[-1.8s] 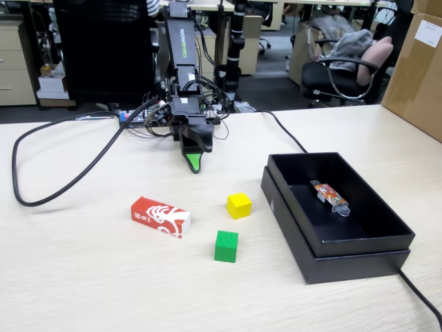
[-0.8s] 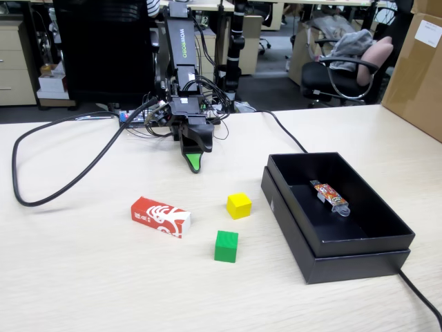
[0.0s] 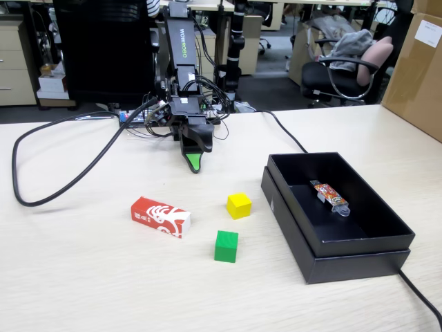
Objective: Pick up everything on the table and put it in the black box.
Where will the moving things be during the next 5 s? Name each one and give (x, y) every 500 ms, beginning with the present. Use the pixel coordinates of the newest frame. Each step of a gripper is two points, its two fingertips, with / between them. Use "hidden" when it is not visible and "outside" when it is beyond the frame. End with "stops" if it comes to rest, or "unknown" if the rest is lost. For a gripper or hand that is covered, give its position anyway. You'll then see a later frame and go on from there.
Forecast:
yellow cube: (239, 206) (239, 206) (239, 206) (239, 206) (239, 206) (239, 206) (239, 206) (248, 193) (269, 159) (288, 136) (297, 156)
black robot gripper: (195, 172)/(209, 151) (195, 172)/(209, 151) (195, 172)/(209, 151) (203, 171)/(217, 157) (221, 169)/(238, 169) (230, 176)/(248, 190) (229, 195)/(245, 216) (238, 192)/(255, 210) (259, 160)/(277, 170) (277, 139)/(296, 142) (285, 156)/(305, 165)

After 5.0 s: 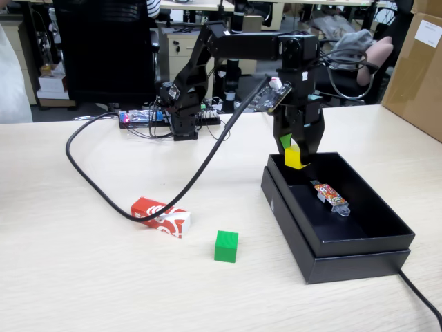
yellow cube: (297, 156) (291, 197) stops
red and white carton: (161, 217) (161, 217) (161, 217) (161, 217) (161, 217) (161, 217) (161, 217) (163, 216) (200, 195) (258, 163) (302, 151)
black robot gripper: (285, 156)/(305, 165) (285, 160)/(311, 168) (266, 149)/(295, 152) (213, 149)/(226, 150) (167, 178)/(164, 193) (160, 193)/(151, 212) (159, 208)/(147, 229) (158, 214)/(152, 232) (191, 196)/(193, 208) (247, 164)/(257, 174) (290, 153)/(306, 163)

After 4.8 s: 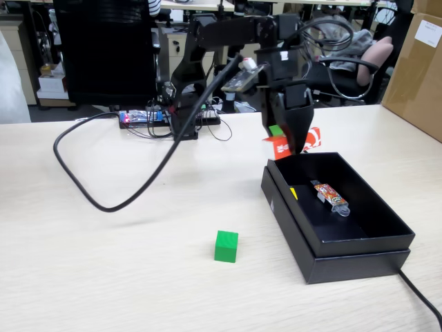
red and white carton: (294, 143) (314, 163) (313, 183) stops
green cube: (227, 246) (227, 246) (227, 246) (227, 246) (227, 246) (227, 246) (227, 246) (227, 245) (227, 239) (226, 234) (226, 234)
black robot gripper: (280, 145)/(296, 154) (304, 165)/(322, 176) (301, 177)/(324, 190) (277, 172)/(297, 180) (227, 188)/(234, 200) (219, 218)/(222, 237) (217, 236)/(219, 258) (222, 240)/(224, 257) (226, 235)/(229, 246) (244, 200)/(250, 207) (235, 199)/(244, 212)

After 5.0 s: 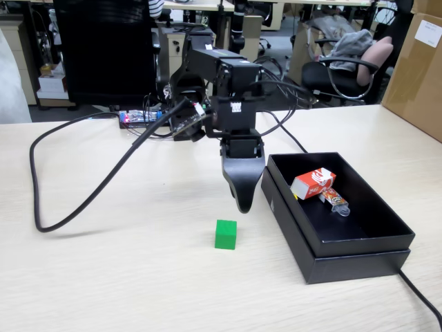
green cube: (226, 234) (226, 234) (226, 234) (233, 221) (245, 199) (298, 164) (307, 162) (302, 173) (288, 185) stops
black robot gripper: (235, 199)/(244, 212) (223, 215)/(228, 234) (222, 223)/(226, 243) (228, 218)/(233, 234) (238, 202)/(244, 213) (288, 168)/(303, 175) (297, 165)/(315, 174) (289, 172)/(312, 179) (275, 176)/(299, 179) (227, 205)/(241, 215) (220, 194)/(235, 195)

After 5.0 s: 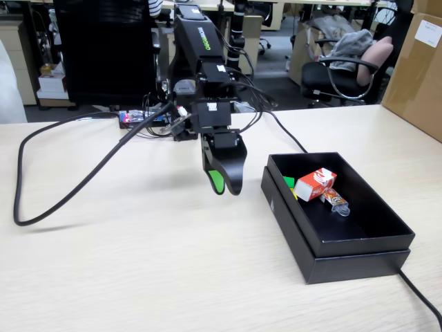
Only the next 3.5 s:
black robot gripper: (220, 194)/(235, 195) (208, 179)/(221, 174) (201, 175)/(214, 163) (200, 174)/(213, 156) (200, 174)/(207, 153) stops

